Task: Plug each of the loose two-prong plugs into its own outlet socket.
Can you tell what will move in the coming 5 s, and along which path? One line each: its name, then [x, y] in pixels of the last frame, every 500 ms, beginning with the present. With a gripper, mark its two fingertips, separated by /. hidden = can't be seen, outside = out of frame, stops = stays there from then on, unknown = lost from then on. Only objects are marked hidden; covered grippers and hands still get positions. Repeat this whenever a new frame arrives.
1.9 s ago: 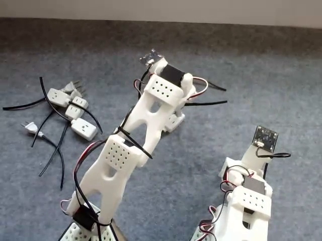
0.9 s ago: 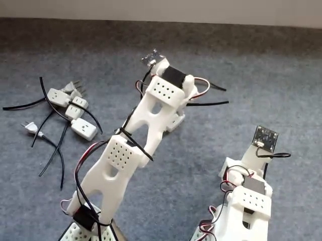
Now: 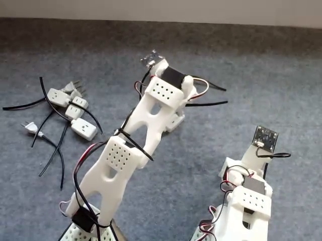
white two-prong plug with black cord: [178, 111] [162, 118] [151, 121] [151, 122] [151, 122] [151, 123] [151, 123] hidden hidden hidden hidden
white outlet socket with black cord: [173, 122] [156, 129] [145, 129] stops
left gripper: [173, 106]/[180, 111] [155, 111]/[167, 116] [141, 109]/[158, 118] [137, 105]/[149, 116] [132, 101]/[140, 114] [128, 97]/[131, 112] [140, 117]/[142, 134] [143, 124]/[146, 142] [142, 124]/[146, 143] [142, 123]/[146, 144] [141, 123]/[145, 148]

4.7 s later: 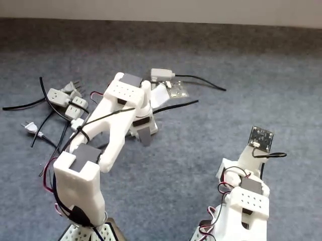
white two-prong plug with black cord: hidden hidden hidden [162, 80] [167, 70] [174, 90] stops
white outlet socket with black cord: [145, 129] [145, 129] [149, 117] [155, 87] [159, 74] [162, 87] stops
left gripper: [142, 123]/[146, 146] [141, 123]/[144, 147] [143, 112]/[147, 127] [149, 82]/[156, 94] [148, 66]/[158, 77] [141, 70]/[155, 82] [75, 66]/[104, 68] [43, 82]/[66, 78] [49, 97]/[70, 91] [53, 98]/[71, 91] [56, 101]/[65, 89]

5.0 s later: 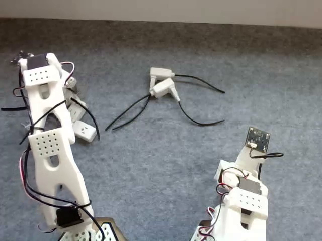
white outlet socket with black cord: [61, 94] hidden hidden hidden [169, 138] [165, 149] [165, 149] [170, 157] [167, 156] [157, 149] [150, 145]
left gripper: [56, 101]/[65, 89] [63, 77]/[75, 69] [84, 62]/[98, 59] [149, 91]/[163, 98] [162, 132]/[173, 143] [159, 142]/[169, 154] [159, 140]/[168, 148] [165, 150]/[172, 162] [162, 151]/[169, 164] [153, 144]/[159, 155] [147, 140]/[155, 151]

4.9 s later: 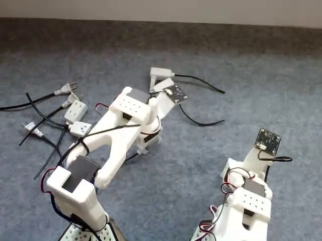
white outlet socket with black cord: [149, 143] [156, 154] [160, 156] stops
white two-prong plug with black cord: [65, 89] [65, 89] [65, 89] hidden [65, 89] [65, 89] [64, 92] [57, 100] [53, 105] stops
left gripper: [145, 138]/[152, 148] [152, 148]/[167, 165] [150, 140]/[164, 152] [102, 95]/[119, 103] [65, 79]/[78, 86] [59, 83]/[72, 90] [59, 88]/[69, 97] [54, 94]/[62, 104] [50, 98]/[56, 108] [48, 100]/[54, 109] [47, 102]/[51, 110]

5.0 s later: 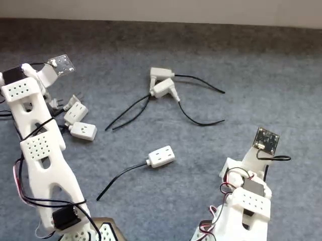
white two-prong plug with black cord: [52, 105] [51, 102] [51, 99] hidden hidden hidden hidden [148, 123] [147, 116] [158, 120] hidden
left gripper: [47, 102]/[51, 110] [46, 100]/[50, 107] [44, 96]/[49, 102] [41, 84]/[45, 89] [37, 73]/[42, 77] [73, 91]/[79, 95] [109, 110]/[116, 113] [144, 128]/[153, 131] [144, 122]/[153, 124] [152, 124]/[160, 127] [156, 127]/[165, 130]
right gripper: [242, 178]/[248, 180] [242, 178]/[248, 180] [242, 178]/[248, 180] [242, 178]/[248, 180] [242, 178]/[248, 180] [241, 170]/[247, 171] [241, 161]/[247, 162] [241, 152]/[247, 154] [207, 88]/[213, 88] [144, 121]/[149, 118] [139, 116]/[143, 113]

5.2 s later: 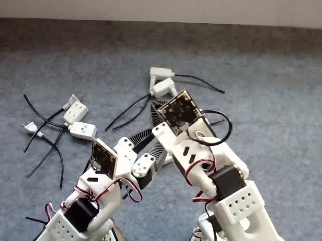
white two-prong plug with black cord: hidden hidden hidden [164, 114] [152, 107] hidden hidden hidden [166, 148] [167, 145] [167, 150]
left gripper: [157, 128]/[166, 131] [160, 125]/[168, 130] [163, 124]/[170, 129] [156, 120]/[163, 124] [146, 113]/[154, 116] [155, 111]/[162, 115] [162, 118]/[167, 125] [167, 133]/[169, 140] [166, 140]/[167, 147] [166, 137]/[168, 144] [166, 142]/[168, 149]
right gripper: [152, 103]/[156, 101] [160, 98]/[164, 96] [174, 85]/[179, 83] [220, 83]/[226, 82] [271, 122]/[276, 123] [272, 171]/[277, 174] [262, 186]/[267, 190] [255, 190]/[260, 194] stops

